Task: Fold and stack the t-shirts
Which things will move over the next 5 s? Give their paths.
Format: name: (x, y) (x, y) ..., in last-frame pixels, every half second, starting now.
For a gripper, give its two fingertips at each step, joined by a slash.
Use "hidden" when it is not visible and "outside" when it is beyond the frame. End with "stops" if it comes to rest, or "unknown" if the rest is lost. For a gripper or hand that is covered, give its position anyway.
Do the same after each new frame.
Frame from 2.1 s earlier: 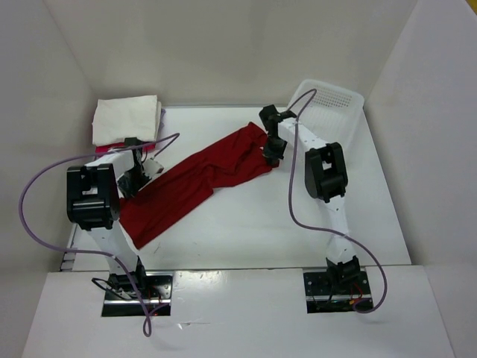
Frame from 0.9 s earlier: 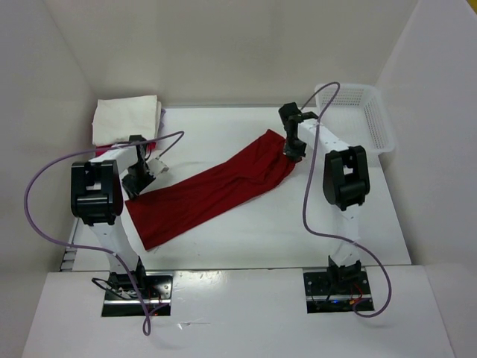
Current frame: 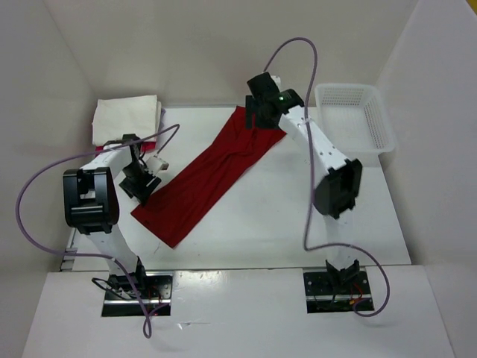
dark red t-shirt: (209, 176) (209, 176) (209, 176) (209, 176) (230, 185) (239, 189) stops
robot's left gripper: (133, 198)/(144, 206) (131, 194)/(145, 200) (127, 187)/(143, 195) (126, 188)/(142, 196) (143, 184)/(156, 197) (190, 208)/(186, 232) (208, 213)/(198, 238) (212, 231)/(194, 249) (213, 238)/(192, 252) (216, 239)/(194, 249) (214, 236)/(192, 246)
robot's right gripper: (253, 127)/(276, 128) (203, 213)/(213, 212) (180, 236)/(193, 240) (179, 240)/(179, 240) (243, 252)/(243, 252) (267, 246)/(275, 251) (265, 236)/(274, 240) (260, 245)/(271, 248) (259, 250)/(267, 252) (260, 254)/(264, 255) (271, 256)/(271, 256)

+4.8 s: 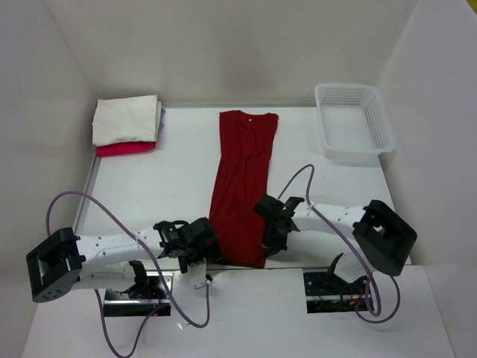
robot's left gripper: (215, 237)/(193, 247) (205, 212)/(199, 225) (198, 142)/(201, 147) (176, 132)/(185, 143) (204, 115)/(216, 125) (222, 125)/(232, 137) (222, 125)/(230, 135) (222, 126)/(225, 130) (214, 119)/(220, 125) (199, 107)/(212, 117) (196, 103)/(210, 113)
robot's right gripper: (265, 256)/(265, 256) (275, 256)/(283, 260) (267, 217)/(276, 220) (235, 231)/(245, 229) (216, 255)/(228, 249) (211, 254)/(223, 249) (207, 253)/(218, 248) (216, 254)/(216, 254) (210, 269)/(221, 259) (226, 184)/(236, 183) (255, 136)/(268, 138)

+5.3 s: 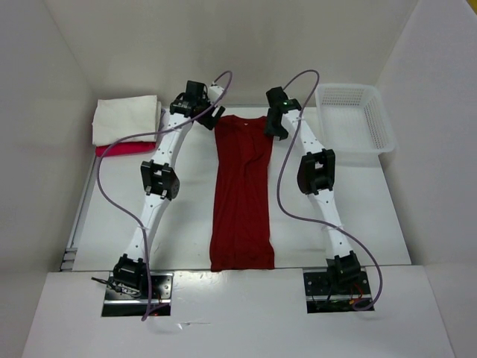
dark red t-shirt: (242, 195) (243, 191) (244, 186) (244, 186) (244, 186) (244, 186) (244, 186) (244, 186) (243, 191) (243, 191) (242, 178)
robot's left gripper: (202, 115)/(215, 125) (209, 118)/(222, 131) (202, 103)/(217, 116) (215, 132)/(221, 156) (211, 228)/(203, 252) (226, 246)/(214, 268) (228, 246)/(217, 268) (227, 252)/(221, 269) (231, 253)/(225, 268) (227, 260)/(225, 264) (225, 257)/(225, 257)
robot's right gripper: (268, 138)/(279, 140) (262, 131)/(262, 131) (259, 111)/(278, 117) (291, 149)/(316, 156) (280, 230)/(294, 237) (273, 242)/(288, 250) (269, 245)/(285, 252) (268, 247)/(283, 253) (269, 258)/(286, 263) (271, 263)/(282, 266) (272, 259)/(272, 259)

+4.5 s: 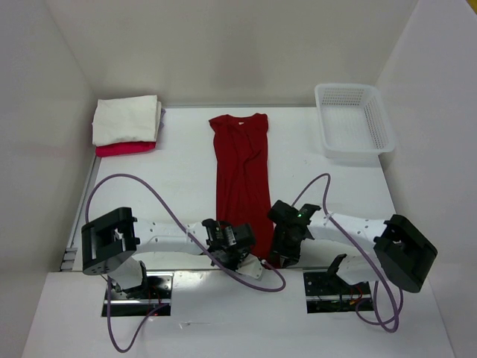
dark red t-shirt: (243, 191) (242, 178) (240, 166) (237, 157) (237, 154) (239, 152) (239, 152) (239, 152) (239, 152) (238, 153) (232, 166)
robot's left gripper: (227, 260)/(225, 264) (225, 257)/(225, 257) (222, 195)/(222, 195) (218, 161)/(218, 161) (221, 152)/(221, 152) (215, 143)/(218, 151) (193, 121)/(202, 136) (214, 181)/(213, 202) (213, 178)/(213, 197) (213, 188)/(213, 188) (210, 203)/(210, 203)
robot's right gripper: (271, 263)/(282, 266) (272, 259)/(272, 259) (262, 209)/(262, 209) (257, 166)/(257, 166) (261, 159)/(261, 159) (260, 144)/(270, 146) (268, 150)/(272, 151) (261, 190)/(274, 195) (253, 190)/(265, 196) (257, 196)/(257, 196) (260, 202)/(260, 202)

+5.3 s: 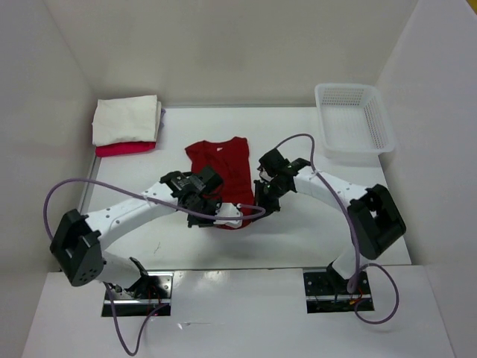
dark red t-shirt: (223, 183) (216, 196) (216, 198) (217, 198) (218, 191) (216, 189) (215, 188) (215, 188) (215, 188) (216, 188) (220, 189)
robot's left gripper: (205, 225)/(205, 225) (191, 217)/(191, 217) (185, 190)/(185, 190) (188, 179)/(188, 179) (188, 174)/(188, 174) (182, 174)/(187, 178) (188, 152)/(189, 152) (191, 172)/(191, 172) (169, 153)/(186, 161) (184, 197)/(197, 200) (192, 205)/(203, 202)
robot's right gripper: (251, 219)/(251, 219) (245, 218)/(245, 218) (242, 190)/(242, 190) (239, 177)/(239, 177) (240, 169)/(240, 169) (240, 147)/(243, 149) (227, 158)/(227, 158) (231, 156)/(231, 156) (232, 130)/(235, 130) (254, 137)/(262, 137) (276, 144)/(284, 146)

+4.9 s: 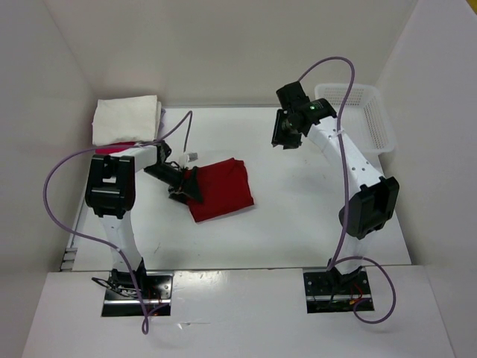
dark red t-shirt: (219, 189) (225, 183) (211, 162) (187, 135) (168, 120) (146, 113) (137, 113) (136, 113) (134, 113) (133, 114) (137, 115)
robot's left gripper: (191, 205)/(202, 202) (204, 201)/(204, 201) (191, 170)/(191, 170) (157, 123)/(157, 123) (148, 100)/(148, 100) (118, 106)/(118, 106) (98, 113)/(117, 126) (88, 101)/(109, 113) (138, 95)/(156, 109) (149, 122)/(157, 128) (151, 125)/(167, 137)
robot's right gripper: (274, 145)/(283, 147) (277, 143)/(286, 145) (281, 142)/(288, 144) (282, 142)/(289, 144) (283, 145)/(290, 147) (284, 150)/(291, 152) (282, 149)/(290, 150) (279, 149)/(287, 151) (279, 153)/(287, 154) (281, 157)/(289, 159) (283, 156)/(292, 158)

